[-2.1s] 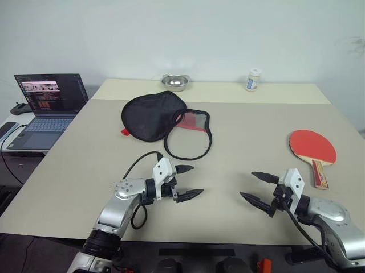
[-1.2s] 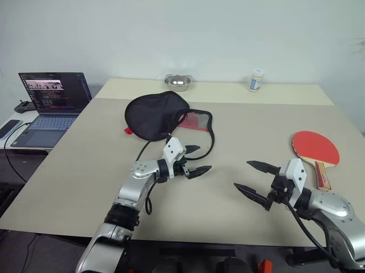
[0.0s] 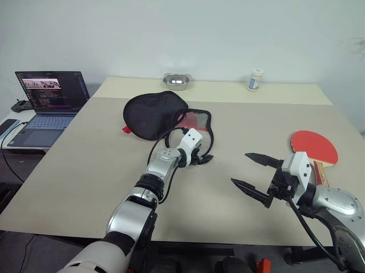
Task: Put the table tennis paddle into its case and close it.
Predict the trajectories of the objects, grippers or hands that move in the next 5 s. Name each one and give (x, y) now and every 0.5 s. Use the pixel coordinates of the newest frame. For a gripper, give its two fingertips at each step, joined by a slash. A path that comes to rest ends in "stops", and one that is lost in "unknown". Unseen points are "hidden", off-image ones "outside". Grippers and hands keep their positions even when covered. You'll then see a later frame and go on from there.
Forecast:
black and red paddle case: (168, 123) (173, 124) (192, 134) (204, 155) (205, 154) (206, 153) (208, 153) stops
left gripper: (204, 145)/(214, 156) (207, 155)/(209, 157) (203, 176)/(204, 178) (189, 204)/(189, 207) (191, 199)/(191, 204) (199, 189)/(200, 202) (208, 178)/(208, 200) (233, 165)/(237, 190) (240, 171)/(245, 191) (239, 185)/(241, 194) (216, 196)/(217, 199)
right gripper: (245, 154)/(230, 179) (247, 155)/(233, 179) (252, 161)/(239, 185) (251, 161)/(239, 185) (251, 161)/(239, 185) (254, 163)/(241, 186) (256, 165)/(243, 186) (263, 167)/(250, 189) (273, 168)/(260, 192) (273, 166)/(259, 190) (271, 165)/(258, 189)

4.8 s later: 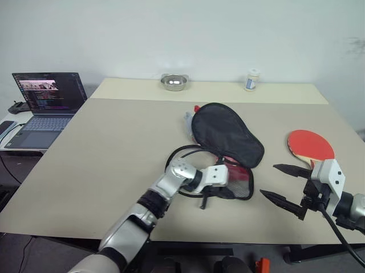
black and red paddle case: (217, 152) (201, 154) (201, 154) (202, 154) (202, 154) (202, 154) (203, 154) (210, 143) (221, 143) (232, 142) (236, 143)
red table tennis paddle: (314, 152) (305, 149) stops
blue plush zipper charm: (194, 125) (188, 125) (189, 124) (190, 124) (190, 123) (190, 123) (193, 122) (197, 121) (202, 121) (207, 122) (209, 122)
left gripper: (234, 196)/(235, 198) (196, 197)/(196, 200) (194, 185)/(195, 194) (192, 172)/(194, 188) (192, 161)/(196, 183) (192, 156)/(197, 179) (182, 154)/(189, 174) (182, 154)/(189, 174) (183, 155)/(190, 175) stops
right gripper: (273, 165)/(259, 189) (269, 164)/(257, 188) (263, 154)/(251, 172) (257, 145)/(244, 157) (249, 136)/(236, 143) (221, 148)/(217, 150) (226, 150)/(225, 152) (237, 136)/(236, 139) (247, 142)/(246, 145) (256, 148)/(256, 151) (261, 149)/(258, 152)

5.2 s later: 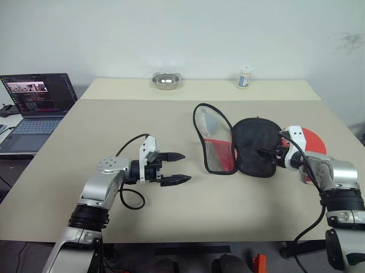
red table tennis paddle: (305, 149) (305, 149) (305, 149) (305, 148) (306, 146) (286, 138) (262, 135) (255, 139) (254, 139) (254, 141) (256, 141)
left gripper: (186, 157)/(192, 177) (188, 154)/(194, 175) (199, 145)/(204, 169) (199, 146)/(204, 170) (197, 149)/(202, 171) (198, 148)/(204, 171) (200, 148)/(205, 171) (200, 147)/(206, 170) (201, 147)/(206, 170) (196, 149)/(203, 172) (200, 147)/(205, 164)
right gripper: (262, 148)/(257, 151) (305, 134)/(289, 144) (315, 149)/(298, 159) (311, 157)/(299, 164) (310, 159)/(304, 161) (291, 154)/(285, 157) (267, 153)/(261, 155) (260, 155)/(253, 157) (259, 153)/(249, 154) (265, 148)/(245, 149) (274, 147)/(254, 154)

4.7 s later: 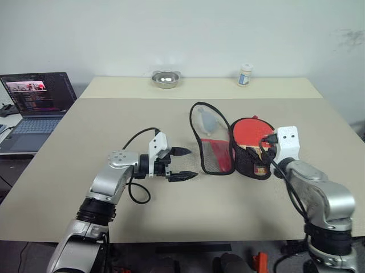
black and red paddle case: (237, 144) (243, 144) (249, 144) (254, 145) (256, 147) (256, 147) (256, 147) (240, 149) (220, 150) (201, 159) (195, 184)
red table tennis paddle: (254, 141) (257, 142) (260, 142) (260, 142) (258, 142) (258, 142) (258, 142) (242, 143) (221, 144) (202, 151) (196, 174)
blue plush zipper charm: (209, 122) (211, 122) (213, 122) (213, 122) (210, 122) (210, 122) (210, 122) (201, 123) (189, 124) (176, 128) (170, 139)
left gripper: (192, 152)/(198, 173) (205, 143)/(209, 158) (219, 135)/(220, 142) (231, 131)/(231, 133) (234, 133)/(234, 135) (213, 136)/(213, 139) (209, 137)/(209, 139) (204, 144)/(203, 146) (196, 153)/(196, 155) (188, 164)/(187, 167) (178, 184)/(177, 186)
right gripper: (268, 144)/(246, 147) (278, 149)/(259, 159) (288, 154)/(272, 171) (299, 153)/(282, 172) (308, 145)/(287, 156) (292, 145)/(272, 156) (283, 146)/(264, 155) (260, 150)/(247, 157) (233, 155)/(226, 160) (208, 166)/(207, 169) (205, 191)/(205, 193)

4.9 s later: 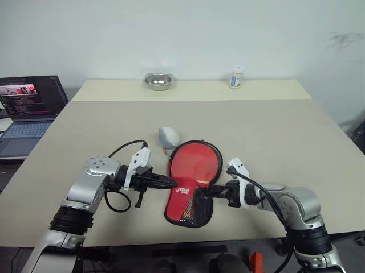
black and red paddle case: (193, 183) (202, 190) (207, 194) stops
red table tennis paddle: (194, 173) (202, 178) (206, 181) stops
blue plush zipper charm: (169, 138) (172, 141) (175, 143) (175, 143) (175, 143) (175, 143) (175, 142) (175, 142) (176, 142) (177, 142) (180, 141)
left gripper: (178, 183)/(177, 185) (177, 188)/(176, 190) (177, 190)/(176, 193) (180, 188)/(179, 191) (180, 177)/(179, 180) (178, 161)/(179, 166) (176, 148)/(182, 157) (175, 134)/(184, 148) (174, 134)/(185, 150) (176, 142)/(183, 150) (179, 143)/(183, 149)
right gripper: (203, 189)/(202, 192) (213, 195)/(213, 198) (221, 198)/(220, 200) (237, 193)/(230, 204) (227, 181)/(215, 197) (208, 170)/(195, 187) (208, 168)/(195, 185) (209, 166)/(195, 183) (208, 165)/(194, 183) (206, 165)/(192, 182) (206, 169)/(192, 187)

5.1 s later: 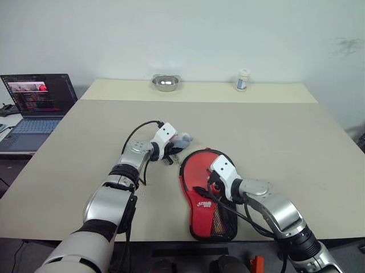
black and red paddle case: (209, 193) (210, 194) (213, 195) (213, 196) (213, 196) (213, 196) (214, 196) stops
red table tennis paddle: (209, 182) (209, 183) (212, 184) (212, 184) (212, 184) (213, 184) (213, 184) stops
blue plush zipper charm: (181, 141) (203, 129) (237, 138) (251, 146) (256, 148) (253, 144) stops
left gripper: (179, 143)/(184, 148) (202, 129)/(206, 134) (237, 137)/(236, 143) (250, 144)/(249, 151) (253, 134)/(253, 158) (234, 128)/(238, 150) (218, 136)/(224, 157) (218, 146)/(222, 168) (217, 157)/(221, 179) (216, 161)/(221, 184) (220, 162)/(223, 185)
right gripper: (206, 169)/(192, 188) (206, 170)/(192, 188) (209, 172)/(195, 190) (209, 172)/(195, 191) (210, 172)/(196, 190) (218, 168)/(205, 188) (231, 163)/(220, 188) (242, 150)/(230, 167) (253, 138)/(240, 146) (251, 135)/(245, 138) (255, 136)/(250, 139)

